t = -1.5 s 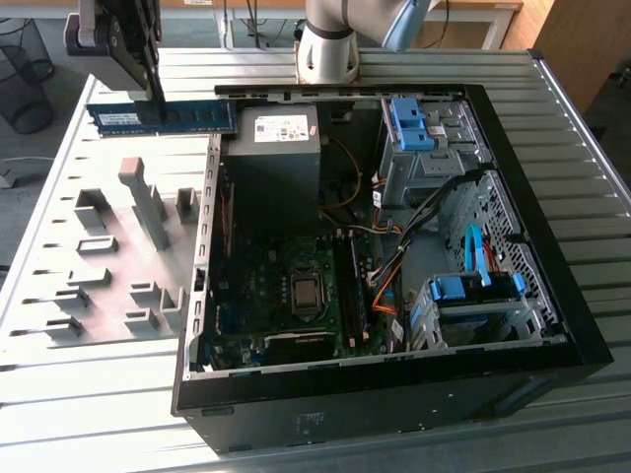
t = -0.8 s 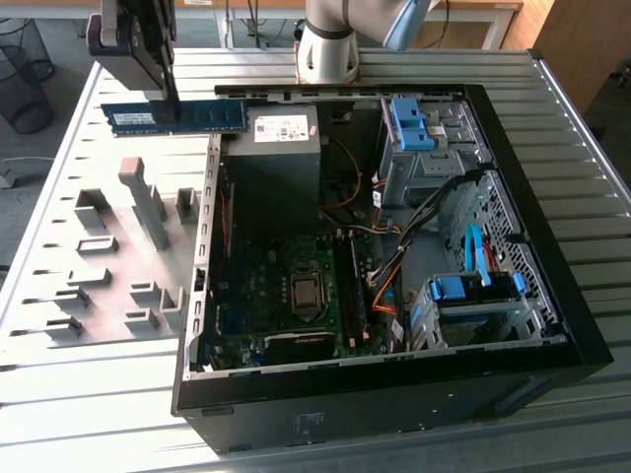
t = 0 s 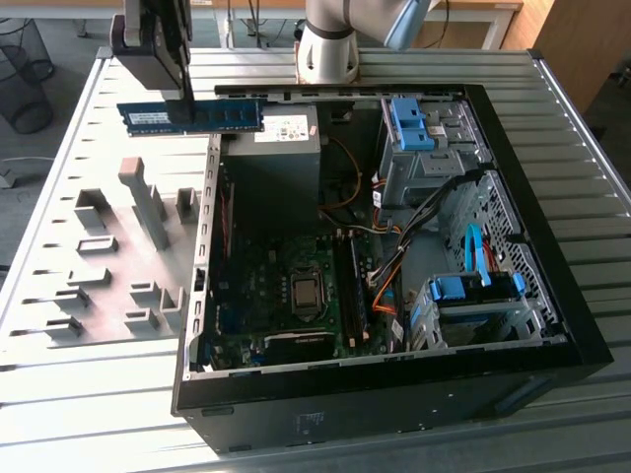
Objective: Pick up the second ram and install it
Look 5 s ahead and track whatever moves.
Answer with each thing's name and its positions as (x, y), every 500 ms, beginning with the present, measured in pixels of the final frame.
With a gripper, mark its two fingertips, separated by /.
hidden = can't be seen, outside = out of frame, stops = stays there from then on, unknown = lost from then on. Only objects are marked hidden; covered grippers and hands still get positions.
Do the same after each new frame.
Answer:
blue RAM stick: (191, 117) (202, 117) (212, 116) (223, 115) (230, 115) (238, 115) (247, 115) (255, 115) (262, 115) (269, 114) (276, 114)
black two-finger gripper: (181, 122)/(184, 117) (192, 122)/(195, 117) (202, 122)/(205, 117) (213, 121)/(215, 116) (221, 121)/(223, 116) (229, 121)/(231, 116) (238, 120)/(240, 115) (246, 120)/(248, 115) (254, 120)/(255, 115) (261, 120)/(262, 115) (268, 120)/(269, 115)

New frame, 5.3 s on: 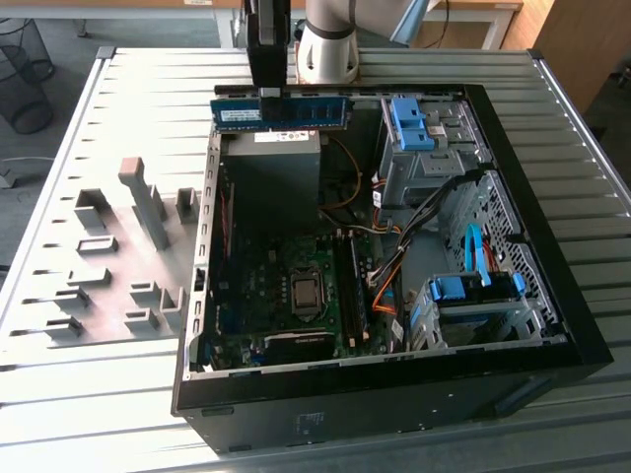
blue RAM stick: (280, 114) (286, 114) (293, 113) (300, 113) (307, 113) (315, 113) (321, 113) (327, 113) (332, 113) stops
black two-finger gripper: (272, 119)/(273, 114) (280, 119)/(280, 114) (287, 119)/(287, 114) (294, 119)/(294, 114) (302, 119)/(302, 114) (310, 118)/(310, 113) (315, 118)/(315, 113) (321, 118)/(321, 113) (327, 118)/(327, 113) stops

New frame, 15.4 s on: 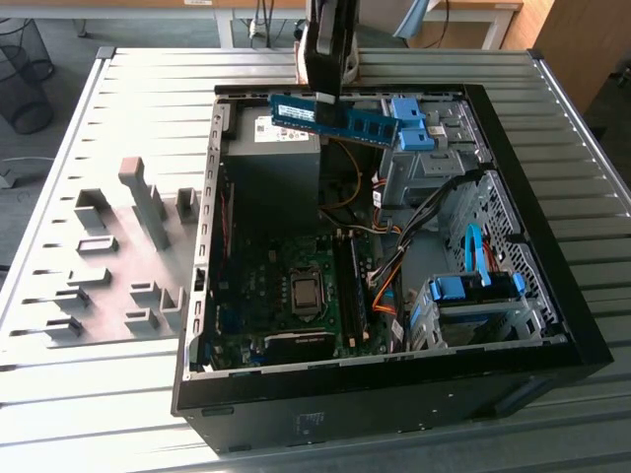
blue RAM stick: (334, 121) (334, 123) (333, 125) (333, 127) (332, 130) (331, 132) (331, 134) (330, 135) stops

